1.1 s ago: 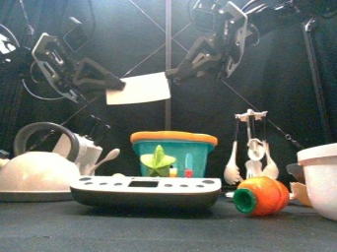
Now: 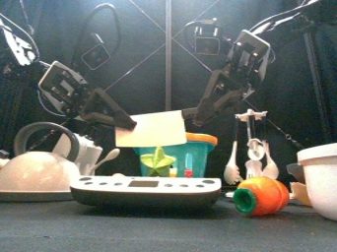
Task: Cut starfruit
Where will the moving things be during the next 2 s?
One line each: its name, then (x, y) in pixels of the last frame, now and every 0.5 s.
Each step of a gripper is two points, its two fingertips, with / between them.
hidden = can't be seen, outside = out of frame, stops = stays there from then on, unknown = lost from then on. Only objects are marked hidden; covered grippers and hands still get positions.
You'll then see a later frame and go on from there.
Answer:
toy cleaver with cream blade: (154, 128) (155, 132) (154, 140) (154, 147) (152, 153)
left gripper: (135, 126)/(131, 127) (135, 130)/(131, 132) (135, 138)/(131, 139) (135, 144)/(131, 146) (133, 150)/(128, 152)
right gripper: (197, 124)/(193, 119) (198, 128)/(194, 123) (199, 137)/(196, 131) (200, 144)/(197, 138) (198, 150)/(195, 144)

